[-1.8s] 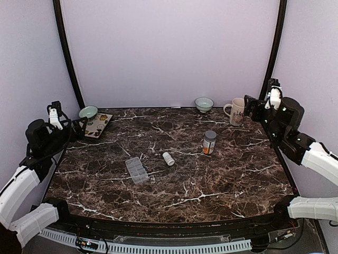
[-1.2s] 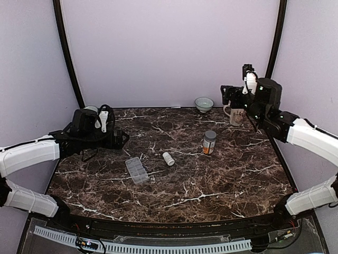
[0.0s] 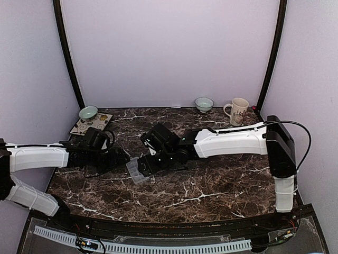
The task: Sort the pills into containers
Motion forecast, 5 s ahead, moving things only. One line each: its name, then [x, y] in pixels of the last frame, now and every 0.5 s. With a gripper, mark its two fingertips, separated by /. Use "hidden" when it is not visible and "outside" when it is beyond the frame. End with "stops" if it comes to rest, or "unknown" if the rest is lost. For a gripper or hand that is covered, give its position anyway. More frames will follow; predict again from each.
clear plastic pill organizer: [137, 170] [137, 170] [137, 170] [137, 170] [138, 169] [142, 168] [142, 162] [140, 158] [139, 155] [140, 153] [138, 147]
robot's left gripper: [113, 168]/[129, 160] [116, 171]/[130, 163] [121, 175]/[132, 168] [127, 172]/[135, 167] [130, 171]/[137, 166] [127, 171]/[138, 163] [121, 169]/[130, 157] [128, 159]/[134, 150] [132, 155]/[136, 149] [135, 151]/[136, 148] [132, 146]/[134, 143]
robot's right gripper: [139, 170]/[158, 162] [137, 171]/[153, 165] [139, 171]/[154, 168] [137, 174]/[151, 170] [131, 181]/[148, 172] [138, 176]/[149, 170] [142, 173]/[154, 167] [137, 166]/[149, 162] [136, 164]/[149, 161] [137, 162]/[150, 158] [145, 151]/[162, 147]

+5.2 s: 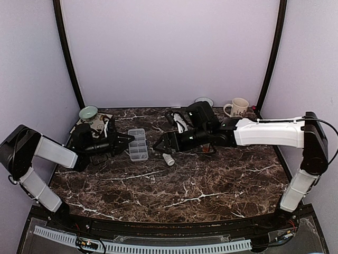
clear plastic pill organizer: [138, 144] [139, 142] [138, 139] [138, 137] [140, 137] [142, 138] [143, 139] [142, 140] [142, 142] [144, 143] [146, 158]
robot's left gripper: [134, 141]/[134, 139] [138, 138]/[136, 135] [137, 134]/[135, 131] [138, 133]/[136, 130] [139, 133]/[137, 130] [140, 133]/[139, 131] [140, 135]/[139, 132] [139, 136]/[138, 133] [140, 138]/[139, 135] [141, 139]/[140, 136] [143, 159]/[143, 156]
robot's right gripper: [154, 147]/[168, 146] [150, 135]/[157, 138] [147, 136]/[152, 141] [147, 137]/[150, 141] [147, 136]/[149, 139] [150, 137]/[152, 140] [152, 139]/[153, 141] [153, 137]/[154, 139] [152, 133]/[156, 137] [156, 141]/[161, 144] [153, 154]/[160, 156]

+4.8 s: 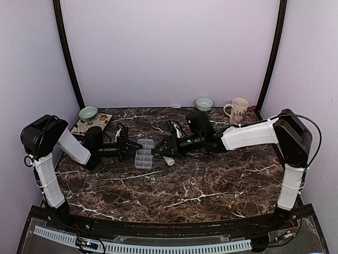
clear plastic pill organizer: [145, 154] [148, 166] stops
robot's left gripper: [142, 150]/[142, 148] [143, 163]/[143, 158] [140, 162]/[144, 152] [127, 160]/[139, 154] [128, 168]/[145, 169] [130, 172]/[150, 176] [134, 174]/[154, 180] [133, 172]/[153, 179] [134, 171]/[151, 177] stops
robot's right gripper: [154, 151]/[160, 154] [154, 156]/[161, 159] [155, 158]/[162, 161] [155, 166]/[163, 167] [158, 174]/[162, 174] [158, 173]/[161, 174] [158, 173]/[160, 173] [158, 173]/[160, 173] [158, 173]/[160, 173] [158, 173]/[160, 173] [154, 172]/[156, 172]

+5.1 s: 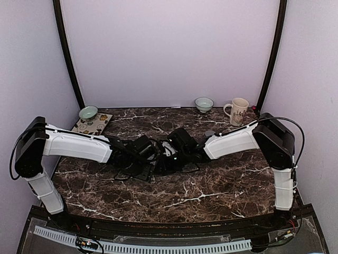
clear plastic pill organizer: [148, 167] [148, 167] [148, 167] [147, 167] [145, 166] [144, 166] [144, 166] [143, 165] [143, 165] [141, 164] [140, 164]
robot's left gripper: [136, 171]/[151, 176] [136, 172]/[149, 176] [136, 172]/[149, 175] [135, 171]/[147, 174] [133, 169]/[145, 172] [133, 168]/[144, 171] [131, 167]/[142, 169] [131, 166]/[141, 168] [131, 166]/[142, 168] [130, 166]/[144, 169] [127, 166]/[141, 170]
robot's right gripper: [154, 171]/[156, 172] [154, 172]/[156, 172] [153, 173]/[155, 173] [152, 174]/[156, 174] [150, 173]/[155, 173] [149, 172]/[155, 172] [152, 171]/[158, 171] [149, 164]/[155, 164] [150, 165]/[156, 165] [148, 163]/[154, 164] [148, 163]/[154, 163]

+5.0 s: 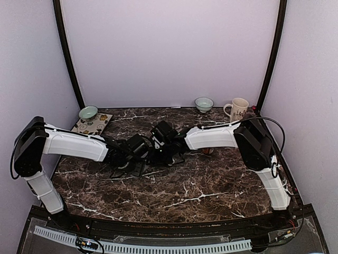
robot's left gripper: [127, 166]/[140, 169] [124, 163]/[138, 167] [116, 155]/[131, 158] [114, 160]/[128, 162] [115, 160]/[129, 162] [118, 159]/[132, 161] [123, 155]/[135, 158] [120, 154]/[132, 158] [117, 144]/[130, 147] [117, 161]/[130, 162] [119, 172]/[133, 173]
robot's right gripper: [148, 163]/[154, 163] [148, 163]/[154, 163] [148, 163]/[154, 163] [148, 163]/[154, 163] [148, 163]/[154, 163] [149, 163]/[155, 163] [153, 164]/[163, 163] [157, 162]/[167, 160] [155, 156]/[166, 154] [147, 144]/[153, 143] [150, 157]/[154, 156]

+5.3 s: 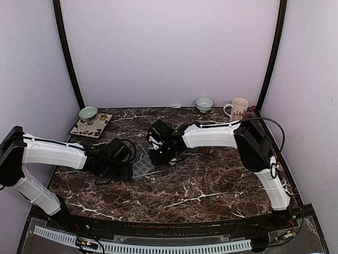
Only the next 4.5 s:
clear plastic pill organizer: [139, 163] [141, 163] [143, 159] [145, 154] stops
robot's left gripper: [119, 173]/[132, 174] [120, 172]/[134, 174] [121, 166]/[134, 169] [122, 158]/[135, 161] [125, 153]/[137, 156] [127, 151]/[139, 154] [119, 146]/[133, 147] [112, 151]/[124, 149] [118, 154]/[129, 152] [120, 153]/[131, 151]
robot's right gripper: [153, 163]/[156, 161] [153, 165]/[157, 164] [155, 167]/[159, 166] [154, 166]/[159, 165] [152, 161]/[159, 159] [154, 159]/[162, 157] [158, 152]/[168, 147] [165, 157]/[175, 151] [166, 158]/[175, 153] [165, 159]/[174, 154]

